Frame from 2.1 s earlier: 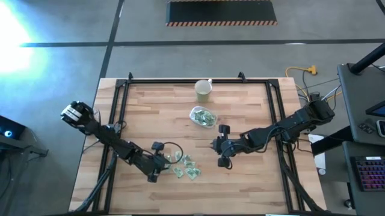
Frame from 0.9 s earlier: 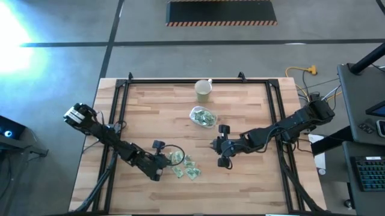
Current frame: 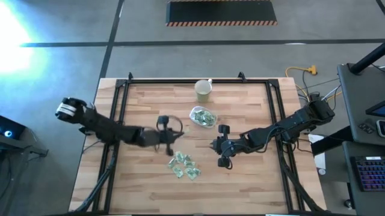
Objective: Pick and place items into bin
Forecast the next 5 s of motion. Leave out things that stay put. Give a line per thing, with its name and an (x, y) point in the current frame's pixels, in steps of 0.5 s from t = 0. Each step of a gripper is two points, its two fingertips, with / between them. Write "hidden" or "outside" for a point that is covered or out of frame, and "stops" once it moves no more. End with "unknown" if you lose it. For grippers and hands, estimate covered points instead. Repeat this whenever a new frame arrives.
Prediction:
green and white packet: (180, 133) (193, 119) (200, 114) (200, 114) (200, 115) (200, 115) (200, 115) (200, 115) (200, 115) (200, 115) hidden
green and white packet: (197, 172) (197, 172) (197, 172) (197, 172) (197, 172) (197, 172) (197, 172) (197, 172) (199, 166) (202, 158) (200, 141)
robot's left gripper: (183, 133)/(183, 133) (194, 114)/(194, 114) (201, 112)/(201, 112) (188, 120)/(188, 120) (173, 150)/(173, 150) (172, 153)/(172, 153) stops
robot's right gripper: (210, 147)/(210, 145) (211, 147)/(211, 145) (211, 147)/(211, 145) (212, 147)/(212, 145) (209, 164)/(208, 162) (200, 173)/(199, 170) (201, 175)/(199, 169) (200, 176)/(198, 171) (200, 173)/(199, 173) (203, 162)/(203, 162) (206, 130)/(206, 130)

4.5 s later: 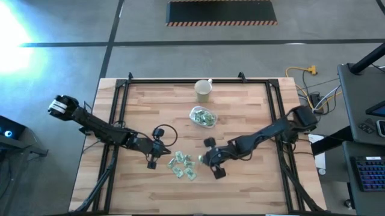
green and white packet: (202, 158) (200, 141) (198, 123) (198, 116) (199, 116) stops
robot's left gripper: (171, 153)/(171, 153) (171, 153)/(171, 153) (171, 153)/(171, 153) (171, 153)/(171, 153) (171, 153)/(171, 153) (170, 153)/(170, 153) (170, 153)/(170, 153) (170, 155)/(170, 155) (171, 164)/(171, 164) (171, 162)/(170, 167) (170, 161)/(170, 167)
robot's right gripper: (203, 162)/(203, 162) (206, 130)/(206, 130) (197, 118)/(197, 118) (194, 121)/(194, 121) (201, 120)/(201, 120) (205, 120)/(205, 120) (204, 121)/(205, 116) (204, 130)/(205, 125) (210, 152)/(209, 149) (212, 157)/(212, 154) (213, 157)/(212, 154)

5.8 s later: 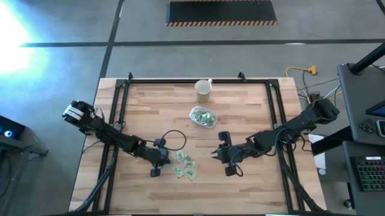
green and white packet: (171, 161) (185, 135) (191, 116) (195, 113) stops
robot's left gripper: (171, 163)/(171, 163) (186, 139)/(186, 139) (190, 116)/(190, 116) (197, 114)/(197, 114) (195, 113)/(196, 115) (193, 109)/(195, 115) (179, 133)/(179, 139) (171, 141)/(171, 148) stops
robot's right gripper: (213, 156)/(212, 154) (212, 156)/(212, 154) (212, 156)/(212, 154) (212, 156)/(212, 154) (213, 156)/(213, 154) (213, 156)/(212, 154) (207, 156)/(207, 154) (196, 157)/(195, 154) (188, 160)/(188, 153) stops

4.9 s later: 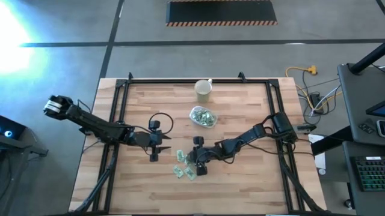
green and white packet: (186, 158) (186, 157) (197, 125) (200, 116) stops
robot's left gripper: (171, 139)/(171, 146) (171, 139)/(171, 146) (171, 139)/(171, 146) (171, 139)/(171, 146) (171, 139)/(171, 146) (171, 139)/(171, 146) (171, 139)/(171, 146) (175, 146)/(174, 153) (179, 152)/(178, 158) stops
robot's right gripper: (188, 158)/(188, 155) (188, 155)/(188, 154) (200, 124)/(200, 123) (207, 111)/(208, 110) (205, 112)/(205, 111) (204, 114)/(206, 111) (201, 120)/(203, 114) (204, 147)/(203, 142) (209, 166)/(208, 161) (210, 168)/(209, 164) (210, 167)/(209, 164)

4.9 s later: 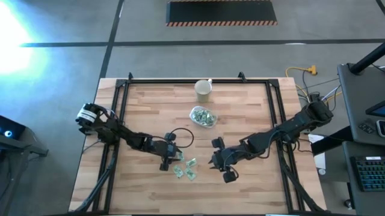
green and white packet: (180, 155) (180, 155) (180, 155) (190, 138) (196, 122) (197, 114) stops
robot's left gripper: (182, 153)/(181, 159) (181, 155)/(180, 158) (181, 156)/(181, 156) (190, 146)/(190, 146) (196, 119)/(196, 119) (200, 115)/(200, 115) (197, 117)/(198, 118) (198, 113)/(199, 119) (186, 123)/(187, 130) (172, 142)/(172, 150) (170, 145)/(169, 152)
robot's right gripper: (210, 167)/(209, 164) (211, 167)/(210, 164) (211, 167)/(210, 164) (212, 166)/(211, 164) (212, 166)/(211, 164) (213, 166)/(212, 164) (213, 166)/(212, 164) (213, 166)/(212, 164) (206, 162)/(206, 160) (196, 165)/(195, 162) (194, 167)/(193, 160)

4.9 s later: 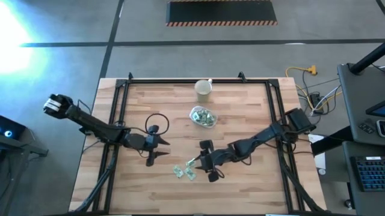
green and white packet: (191, 163) (191, 163) (191, 164) (192, 162) (197, 147) (203, 123) (204, 117) (203, 116) stops
robot's left gripper: (170, 145)/(169, 152) (169, 145)/(169, 153) (169, 145)/(169, 153) (169, 145)/(169, 153) (169, 145)/(169, 153) (170, 145)/(169, 153) (170, 145)/(169, 153) (170, 145)/(169, 153) (170, 145)/(169, 153) (169, 147)/(168, 155) (175, 159)/(173, 166)
robot's right gripper: (195, 167)/(193, 160) (191, 168)/(190, 163) (191, 167)/(190, 163) (191, 164)/(191, 164) (195, 151)/(195, 151) (201, 122)/(201, 122) (205, 117)/(205, 117) (206, 119)/(206, 119) (205, 118)/(206, 114) (204, 121)/(205, 117) (205, 148)/(205, 143)

